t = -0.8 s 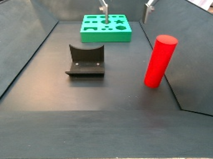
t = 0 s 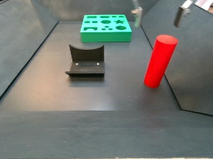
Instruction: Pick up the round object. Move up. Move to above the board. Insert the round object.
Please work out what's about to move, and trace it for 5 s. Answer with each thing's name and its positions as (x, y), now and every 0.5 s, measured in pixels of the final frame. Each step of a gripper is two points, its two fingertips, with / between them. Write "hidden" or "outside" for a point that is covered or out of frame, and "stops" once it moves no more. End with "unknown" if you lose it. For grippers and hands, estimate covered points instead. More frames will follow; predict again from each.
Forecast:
red cylinder: (160, 61) (160, 61) (160, 61) (160, 61) (160, 61) (159, 61) (158, 59) (158, 56) (158, 53) (164, 37) (169, 20)
gripper: (140, 26)/(173, 26) (140, 36)/(172, 36) (139, 37)/(172, 37) (147, 34)/(180, 33) (146, 43)/(177, 42) (143, 53)/(173, 51) (152, 52)/(165, 51) (152, 52)/(165, 51) (151, 46)/(165, 46) (158, 24)/(173, 24) outside

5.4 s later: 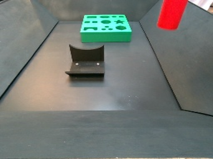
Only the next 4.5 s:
red cylinder: (174, 6) (169, 2) (152, 1) hidden hidden (112, 2) (108, 3) (105, 5) (106, 7) (107, 7)

